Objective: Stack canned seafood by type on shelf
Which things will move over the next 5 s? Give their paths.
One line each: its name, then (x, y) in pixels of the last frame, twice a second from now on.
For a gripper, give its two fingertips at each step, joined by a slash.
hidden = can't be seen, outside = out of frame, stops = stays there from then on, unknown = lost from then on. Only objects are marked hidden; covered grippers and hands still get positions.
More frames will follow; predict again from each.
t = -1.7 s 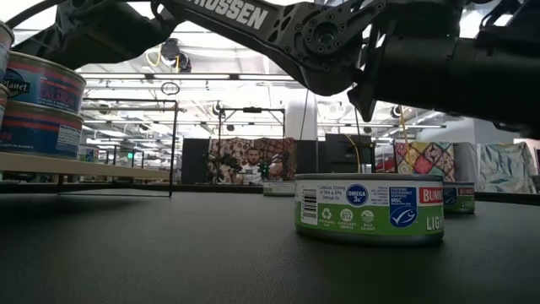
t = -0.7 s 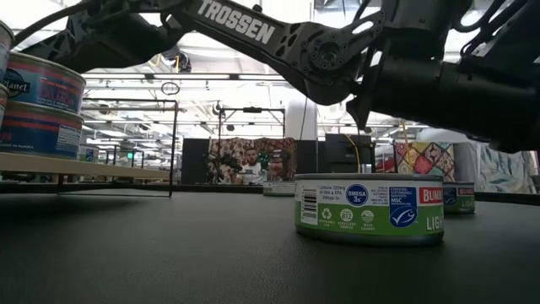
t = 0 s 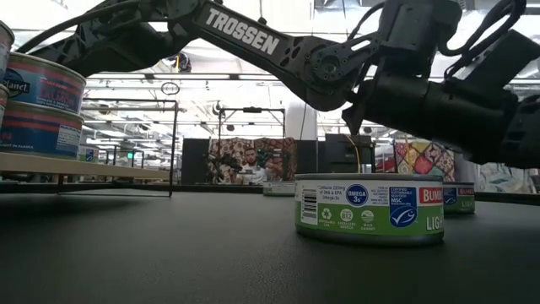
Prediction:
left gripper: outside outside outside outside outside outside (525, 179)/(501, 184) (525, 181)/(502, 186) (526, 182)/(505, 187) (538, 176)/(528, 177) (507, 157)/(494, 166)

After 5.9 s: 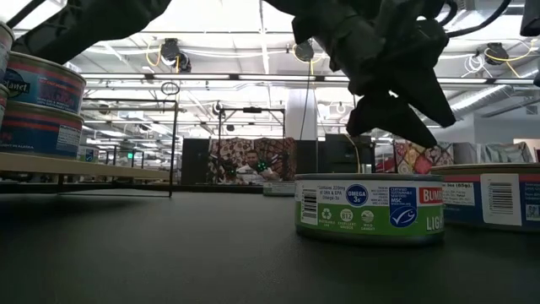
blue salmon can: (496, 198) (496, 198) (496, 198) (496, 198) (497, 198) (490, 198) (484, 169) (467, 108) (405, 45) (329, 17) (253, 12)
left gripper: (451, 123)/(434, 145) (455, 137)/(435, 157) (459, 150)/(435, 167) (460, 167)/(435, 179) (462, 175)/(439, 182) (458, 174)/(439, 180) (454, 150)/(435, 156) (437, 95)/(420, 102) (388, 32)/(373, 40) outside outside

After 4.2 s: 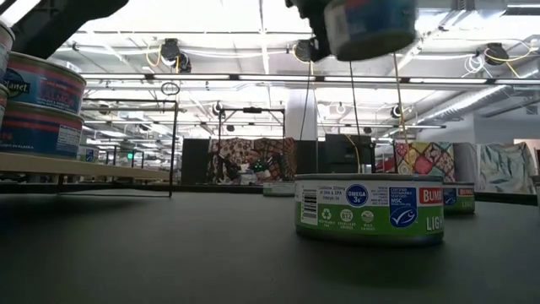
blue salmon can: (370, 24) (301, 12) (218, 14) (133, 18) (47, 23) hidden hidden hidden hidden hidden hidden

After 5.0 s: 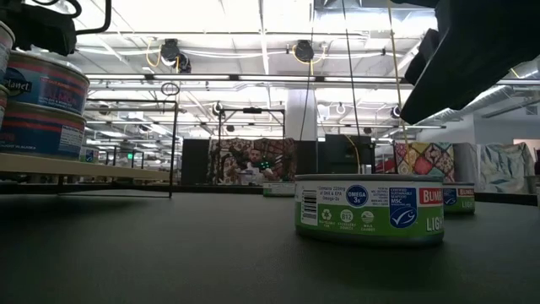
right gripper: (407, 122)/(402, 115) (410, 122)/(405, 114) (414, 122)/(409, 114) (415, 122)/(410, 114) (290, 105)/(285, 97) (183, 99)/(179, 91) (144, 108)/(140, 100) (105, 117)/(102, 110) (94, 115)/(91, 107) (85, 123)/(83, 116) (11, 79)/(10, 69)

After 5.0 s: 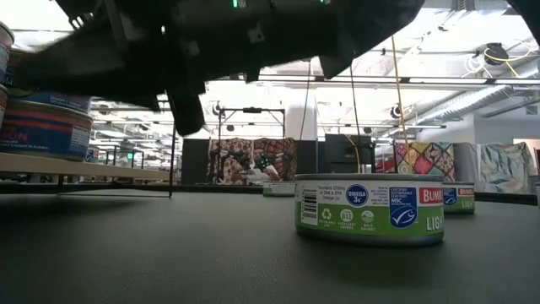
green tuna can: (369, 209) (369, 209) (369, 209) (369, 209) (369, 209) (369, 209) (369, 209) (357, 208) (339, 206) stops
left gripper: outside outside outside outside (174, 13)/(170, 19) (261, 37)/(257, 42) (285, 49)/(281, 55) (282, 73)/(278, 78) (276, 104)/(271, 109) (287, 105)/(282, 110) (308, 120)/(303, 124)
right gripper: (11, 79)/(10, 69) outside outside outside (292, 81)/(287, 73) (477, 100)/(469, 93) (505, 136)/(495, 131) (451, 161)/(442, 155) (364, 161)/(356, 154) (388, 147)/(379, 140) (446, 176)/(437, 170)

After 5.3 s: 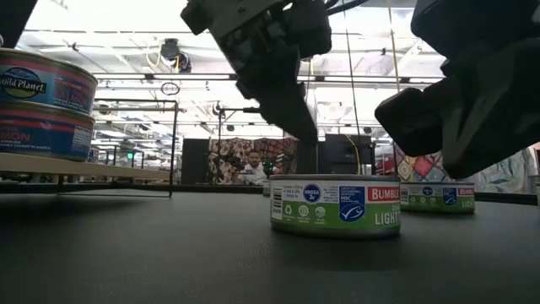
green tuna can: (335, 206) (335, 206) (335, 206) (338, 207) (334, 207) (310, 201) (302, 187) (301, 192) (300, 197) stops
left gripper: (316, 140)/(310, 144) (312, 165)/(305, 168) (311, 177)/(302, 179) (308, 182)/(299, 183) (305, 181)/(297, 183) (305, 170)/(295, 172) (301, 132)/(293, 133) (298, 152)/(289, 153) (295, 173)/(285, 173) (294, 181)/(284, 182) (295, 182)/(285, 182)
right gripper: (457, 177)/(448, 171) (459, 182)/(449, 176) (462, 186)/(452, 181) (463, 188)/(453, 184) (464, 188)/(453, 184) (467, 192)/(456, 187) (477, 201)/(466, 197) (481, 203)/(470, 199) (485, 205)/(473, 201) stops

